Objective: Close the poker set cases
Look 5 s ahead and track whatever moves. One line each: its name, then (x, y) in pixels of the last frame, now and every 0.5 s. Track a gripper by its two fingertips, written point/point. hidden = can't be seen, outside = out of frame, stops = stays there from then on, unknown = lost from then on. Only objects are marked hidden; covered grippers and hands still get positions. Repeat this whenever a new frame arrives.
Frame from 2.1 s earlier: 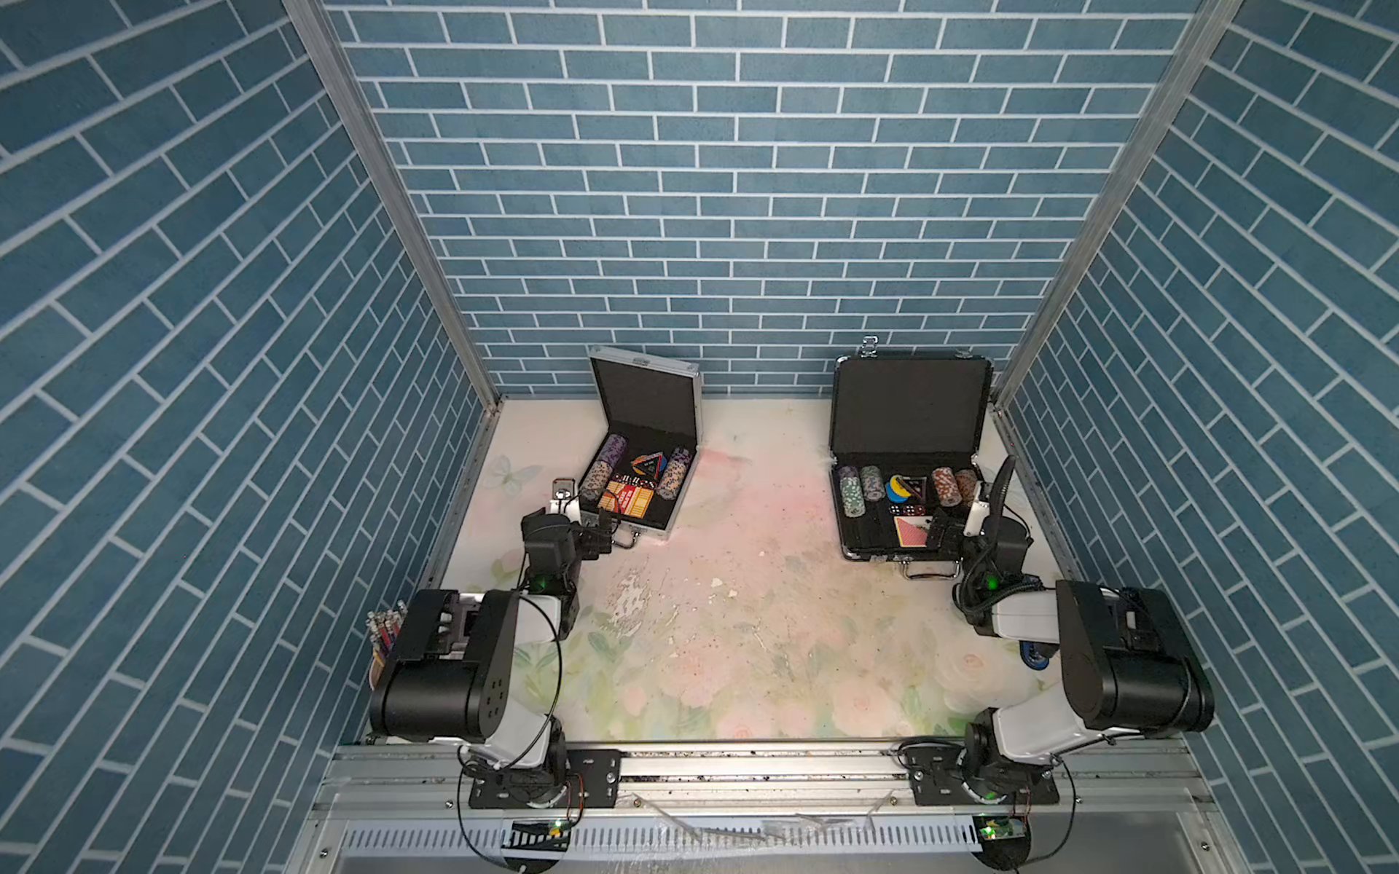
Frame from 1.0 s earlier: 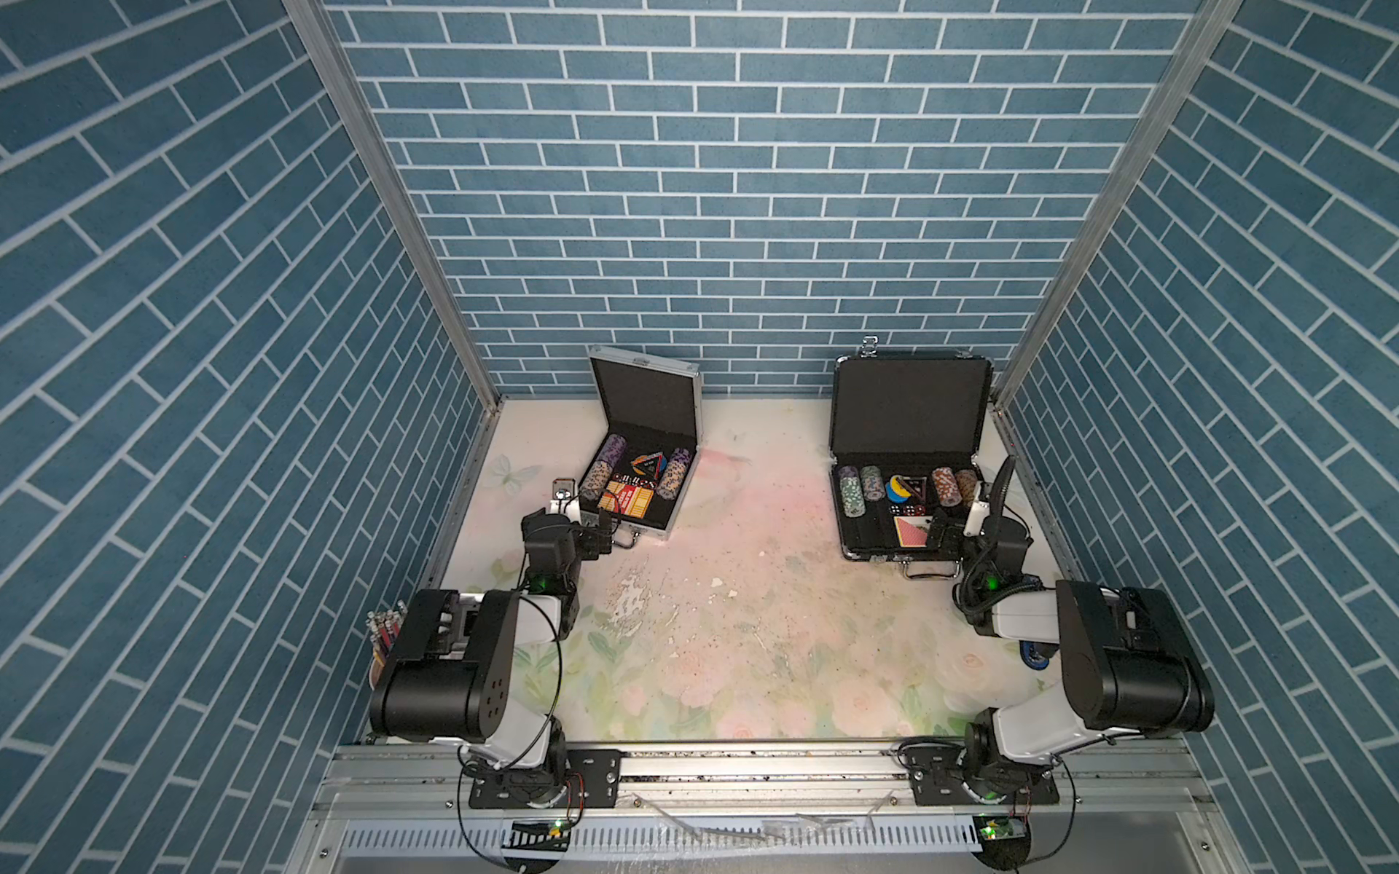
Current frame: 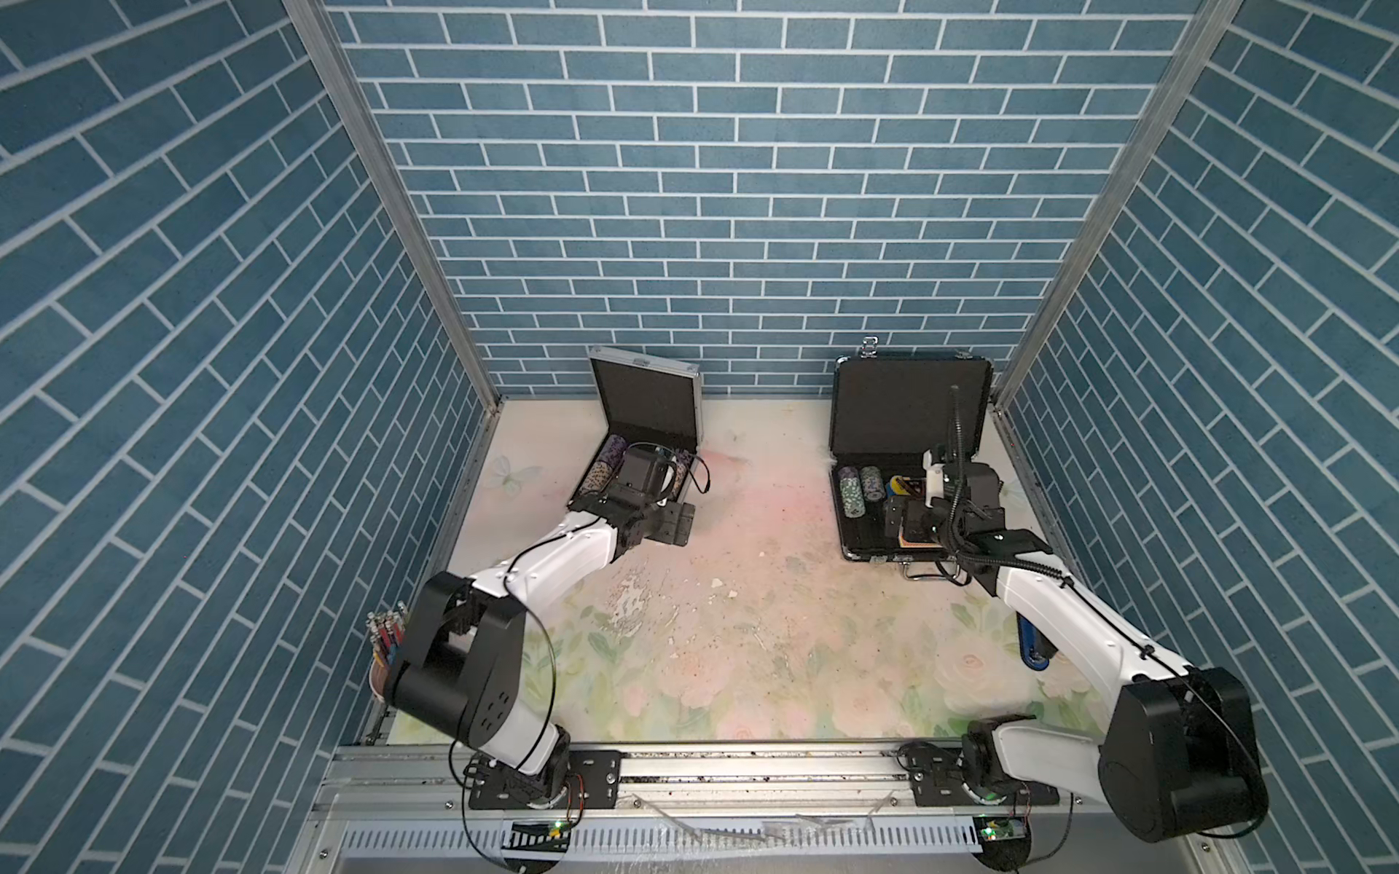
small silver poker case: (643, 448) (643, 448) (652, 455) (661, 462) (669, 468) (669, 468) (672, 472) (677, 476) (693, 485) (703, 495) (709, 514)
robot's left gripper: (638, 506)/(685, 517) (659, 516)/(699, 526) (692, 526)/(728, 533) (702, 537)/(746, 542) (601, 557)/(647, 548) (580, 561)/(624, 547) (579, 566)/(621, 553) (595, 568)/(630, 558) (613, 567)/(642, 559) (637, 573)/(654, 569) (653, 592)/(664, 590)
robot's right gripper: (888, 505)/(941, 508) (870, 515)/(922, 517) (863, 513)/(914, 514) (821, 520)/(864, 520) (732, 536)/(766, 533) (715, 524)/(740, 523) (719, 526)/(735, 525) (731, 533)/(743, 532) (751, 544)/(762, 543) (762, 553)/(770, 552) (773, 581)/(779, 580)

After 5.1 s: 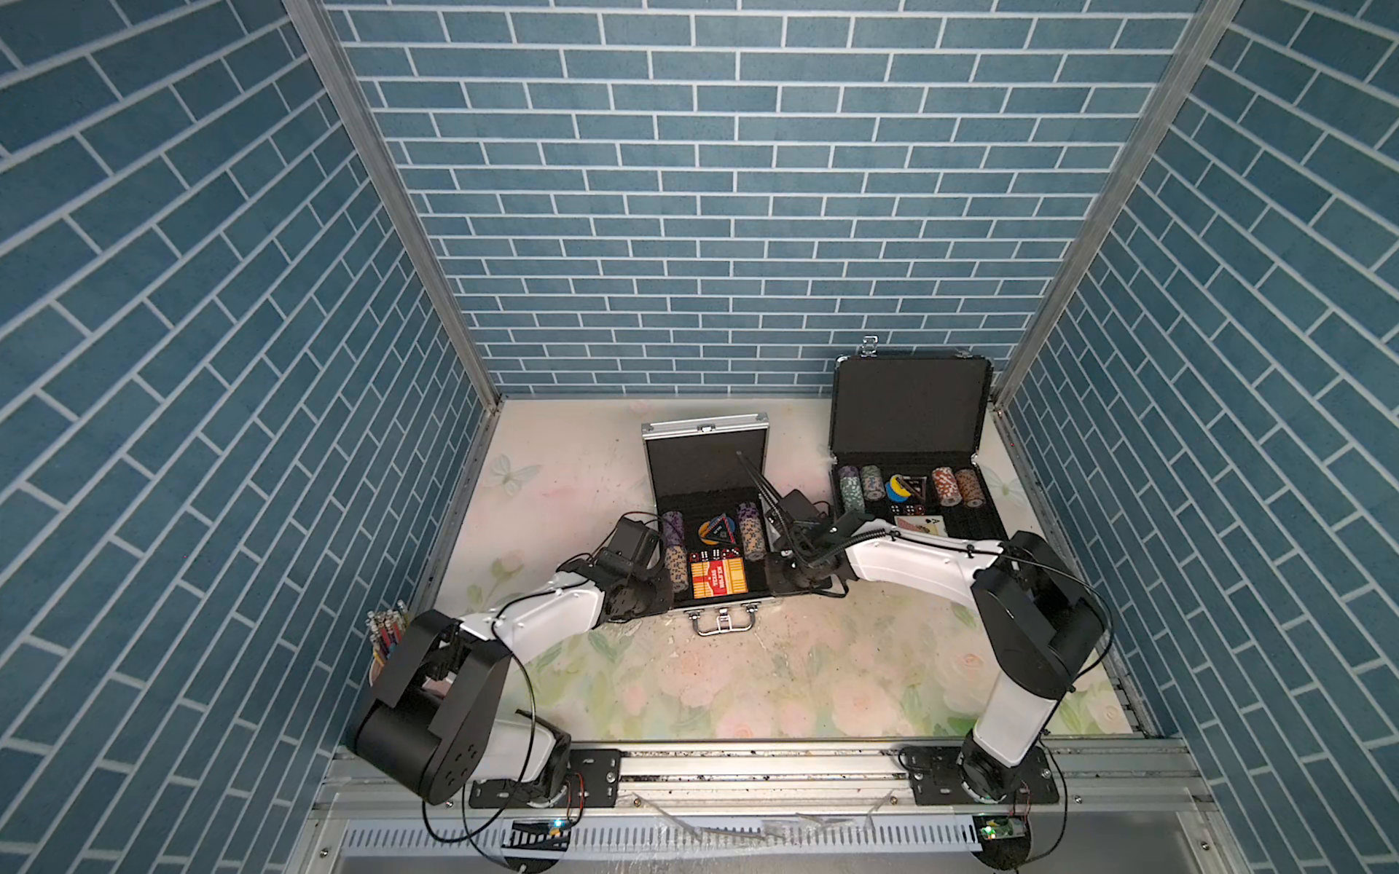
small silver poker case: (710, 518) (721, 553) (723, 558) (725, 564) (726, 572) (726, 592) (727, 597) (728, 599) (713, 592) (715, 585) (716, 579)
robot's left gripper: (655, 600)/(666, 598) (659, 632)/(670, 630) (637, 640)/(663, 637) (612, 604)/(654, 592) (602, 581)/(639, 563) (590, 584)/(629, 562) (610, 599)/(652, 583) (642, 642)/(687, 633) (658, 640)/(702, 632) (674, 636)/(718, 629) (677, 635)/(721, 628)
robot's right gripper: (776, 588)/(781, 588) (784, 631)/(788, 631) (802, 629)/(821, 628) (830, 484)/(852, 491) (772, 443)/(787, 449) (763, 504)/(777, 509) (774, 553)/(796, 559) (762, 559)/(785, 566) (729, 531)/(750, 536) (768, 548)/(793, 553) (771, 606)/(798, 615)

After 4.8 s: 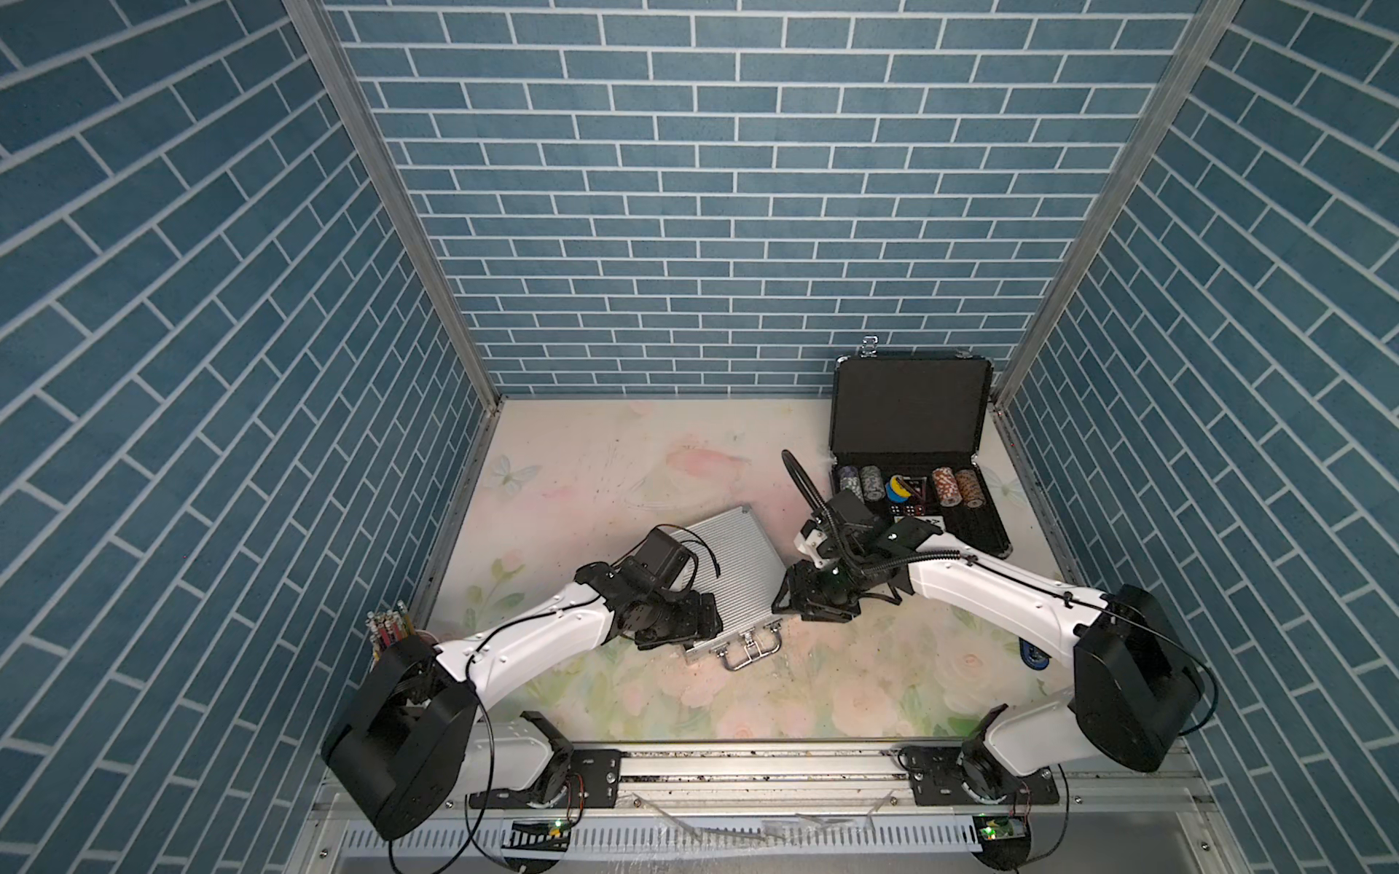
small silver poker case: (717, 581) (715, 577) (702, 559) (694, 551) (701, 556) stops
robot's left gripper: (677, 635)/(721, 628) (676, 633)/(721, 626) (637, 565)/(685, 558) (630, 522)/(676, 522) (644, 541)/(686, 543) stops
robot's right gripper: (775, 607)/(802, 614) (761, 599)/(786, 608) (748, 551)/(772, 559) (750, 548)/(772, 554) (760, 585)/(777, 595) (779, 592)/(791, 600) (775, 581)/(784, 588) stops

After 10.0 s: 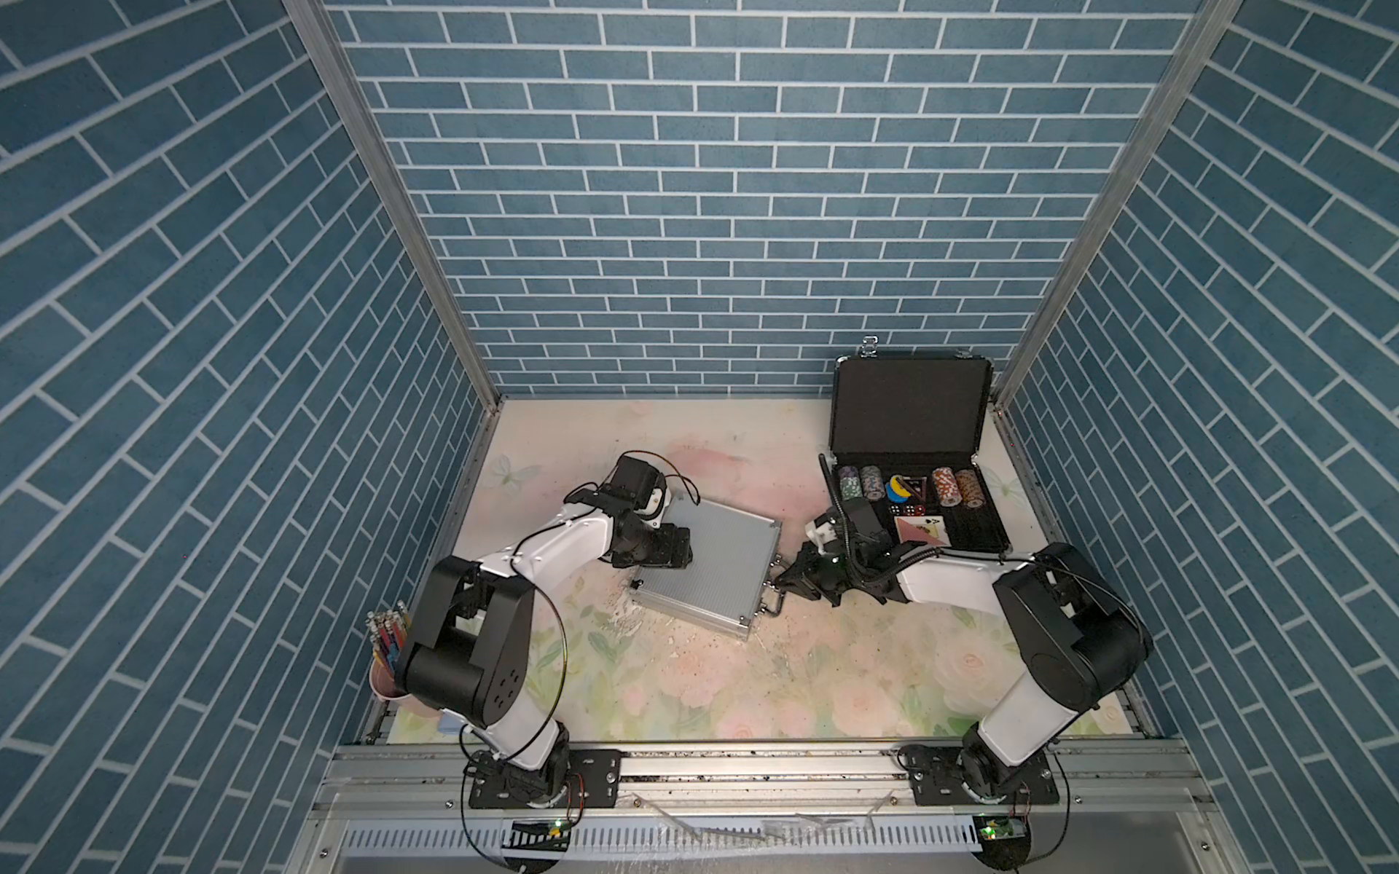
robot's right gripper: (776, 582)/(776, 582) (788, 572)/(796, 578) (788, 563)/(799, 571) (794, 567)/(806, 574) (786, 557)/(796, 564) (781, 578)/(791, 583) (790, 594)/(804, 598) (773, 608)/(785, 609) stops

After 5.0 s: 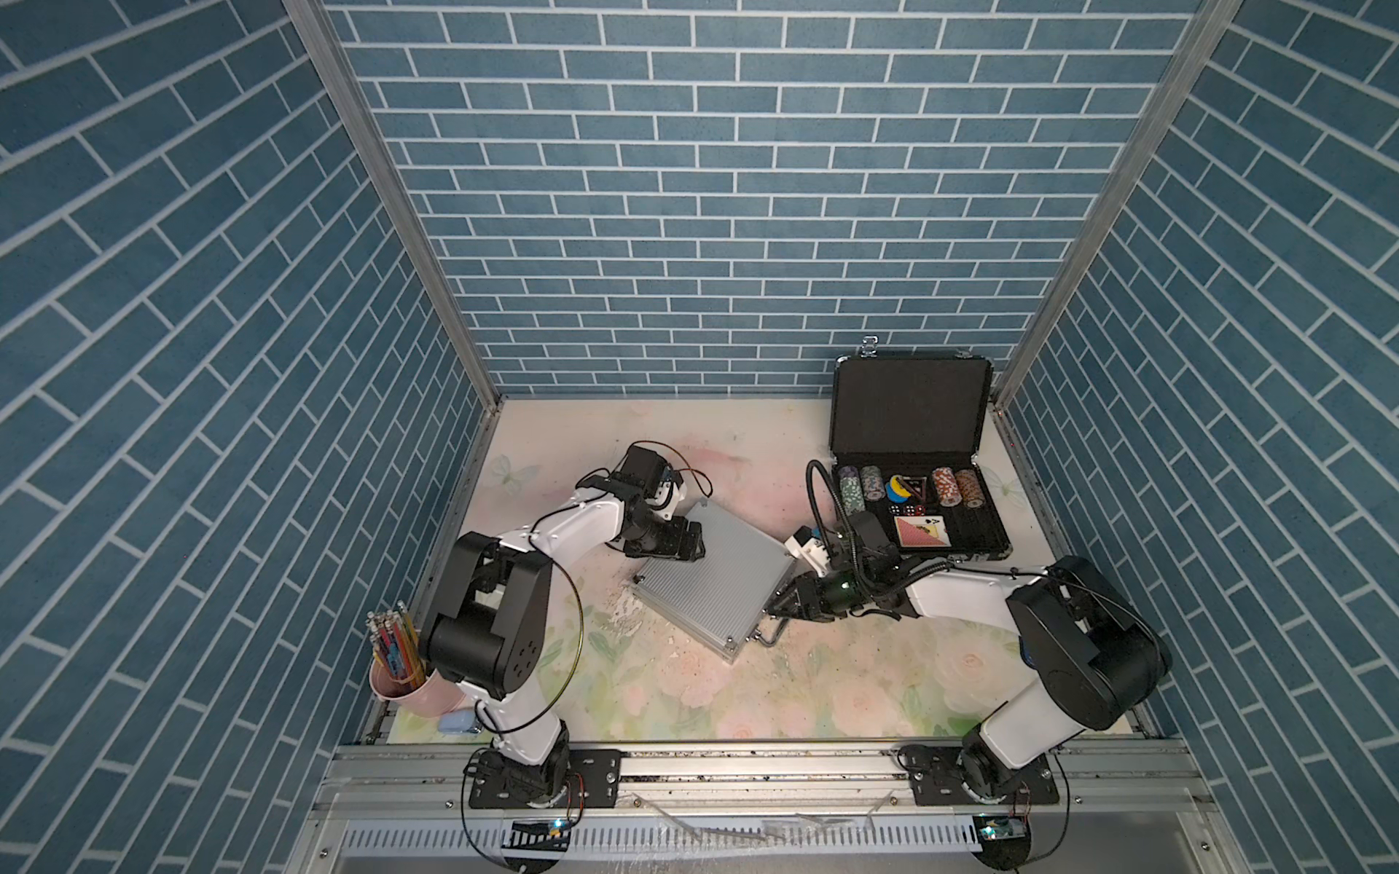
robot's left gripper: (663, 552)/(702, 555) (663, 552)/(703, 555) (662, 553)/(702, 556) (662, 553)/(702, 556) (662, 553)/(702, 556) (663, 553)/(702, 556) (663, 553)/(703, 557) (664, 554)/(703, 557) (641, 545)/(692, 545) (624, 615)/(679, 606) (656, 605)/(707, 593)
robot's right gripper: (768, 610)/(779, 612) (765, 611)/(775, 613) (766, 602)/(775, 603) (784, 616)/(787, 617) (781, 619)/(784, 620) (779, 618)/(782, 618) (778, 615)/(781, 615) (773, 612)/(778, 613) (776, 592)/(799, 595) (772, 533)/(797, 535) (763, 554)/(786, 558)

